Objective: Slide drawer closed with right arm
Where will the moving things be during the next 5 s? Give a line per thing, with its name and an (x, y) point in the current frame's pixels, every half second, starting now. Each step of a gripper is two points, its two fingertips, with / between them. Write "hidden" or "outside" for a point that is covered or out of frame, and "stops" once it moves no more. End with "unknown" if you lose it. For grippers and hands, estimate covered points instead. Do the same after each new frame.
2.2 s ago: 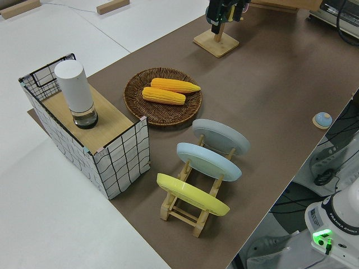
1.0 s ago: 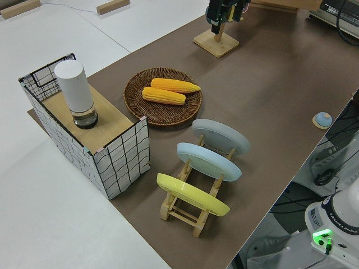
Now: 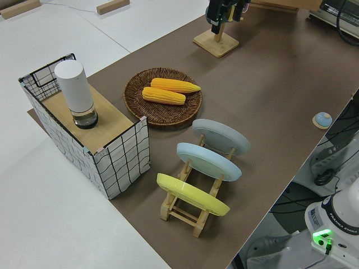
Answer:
right gripper: outside outside outside outside outside outside outside (305, 4)/(308, 5) (298, 6)/(301, 6) (294, 6)/(297, 6) (293, 3)/(295, 4)

